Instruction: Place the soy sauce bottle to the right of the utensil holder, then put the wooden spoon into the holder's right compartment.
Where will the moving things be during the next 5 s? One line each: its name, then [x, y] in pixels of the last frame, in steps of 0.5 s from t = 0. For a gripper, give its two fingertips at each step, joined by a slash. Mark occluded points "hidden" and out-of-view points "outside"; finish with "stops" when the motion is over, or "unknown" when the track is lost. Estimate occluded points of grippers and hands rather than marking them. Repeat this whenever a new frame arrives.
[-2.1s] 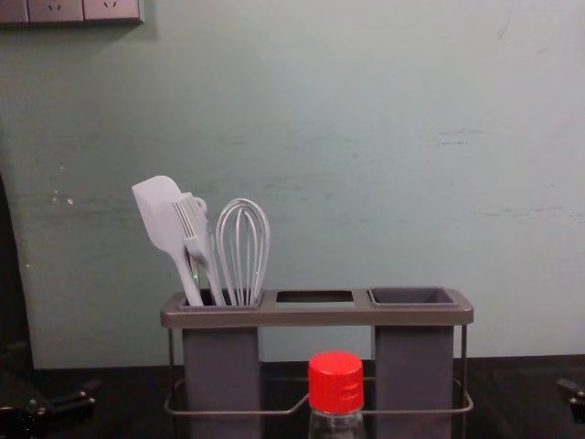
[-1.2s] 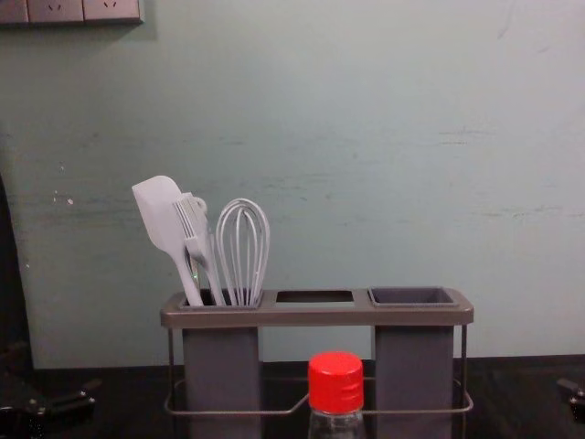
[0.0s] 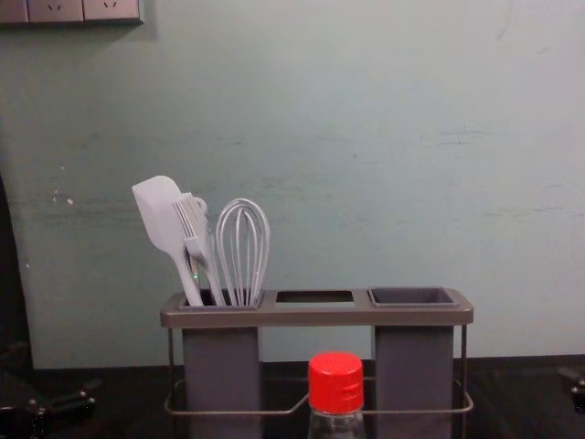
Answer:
red-capped soy sauce bottle: [335, 401] [335, 401] [335, 401] [335, 401] [335, 401] [335, 401] [335, 401] [335, 401] [335, 401] [347, 396] [376, 386]
right gripper: [562, 373]/[583, 338] outside outside outside [502, 412]/[533, 368] [417, 431]/[447, 370] [357, 428]/[395, 366] [315, 420]/[356, 360] [295, 417]/[338, 360] [295, 403]/[337, 352] [328, 374]/[362, 332]

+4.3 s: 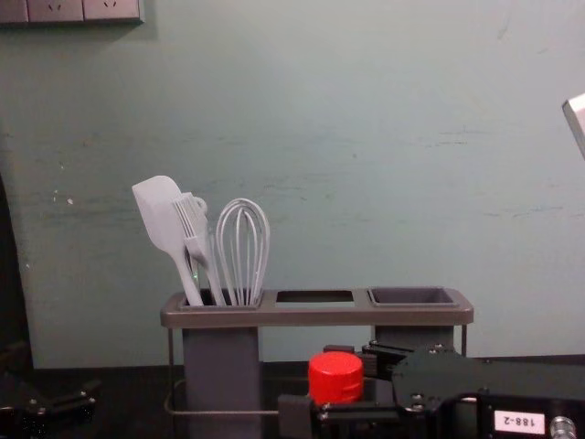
red-capped soy sauce bottle: [335, 401] [365, 390] [394, 380] [423, 370] [553, 370] [571, 367] [553, 363] [537, 361] [533, 359] [531, 362] [528, 367]
right gripper: [282, 415]/[327, 359] [315, 386]/[352, 340] [347, 357]/[377, 320] [379, 327]/[402, 301] [527, 318]/[556, 295] [549, 305]/[580, 286] [526, 299]/[557, 282] [507, 296]/[537, 281] [501, 296]/[532, 282] [497, 298]/[532, 281] [490, 303]/[537, 278]

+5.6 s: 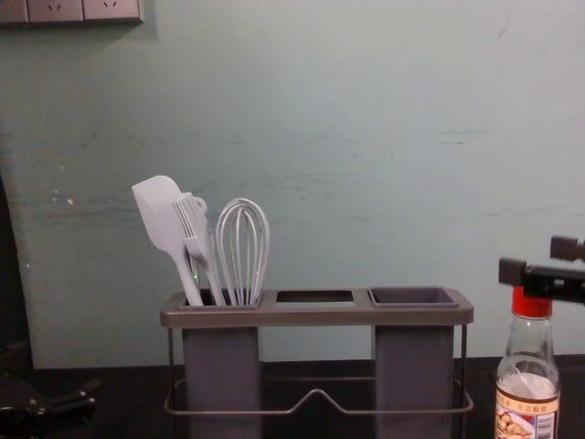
right gripper: [502, 271]/[553, 247] [492, 219]/[542, 192] [474, 309]/[528, 281] [456, 398]/[515, 371] outside outside outside outside outside outside outside

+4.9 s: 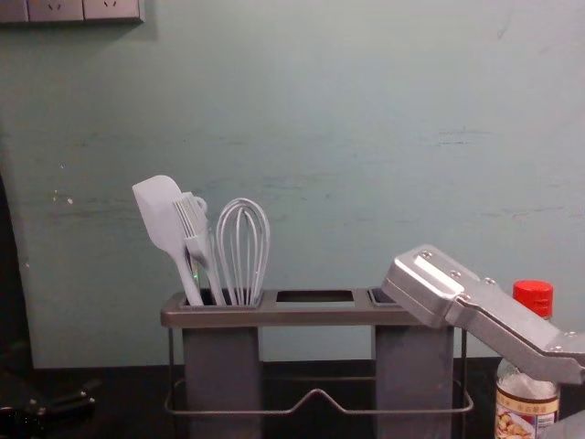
wooden spoon: hidden hidden hidden [395, 384] [431, 280] [458, 155] [439, 112] [400, 136] [382, 163] [378, 185] [387, 207]
right gripper: outside outside outside [333, 391]/[367, 355] [356, 226]/[392, 199] [384, 62]/[421, 46] [380, 31]/[416, 17] [350, 73]/[382, 58] [333, 106]/[364, 90] [329, 131]/[361, 114] [342, 152]/[375, 134]

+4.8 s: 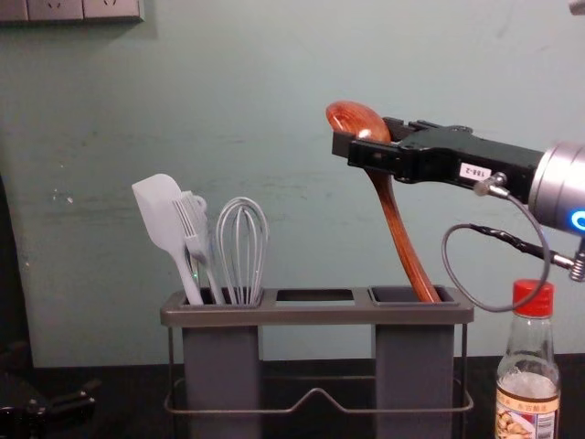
wooden spoon: [384, 197] [391, 223] [398, 248] [405, 274] [428, 284] [437, 288] stops
right gripper: [335, 144]/[367, 125] [353, 165]/[389, 146] [370, 186]/[411, 167] [388, 208]/[433, 187] [387, 219]/[433, 198] [391, 214]/[440, 192] [399, 196]/[454, 175] [407, 178]/[467, 157] outside outside outside

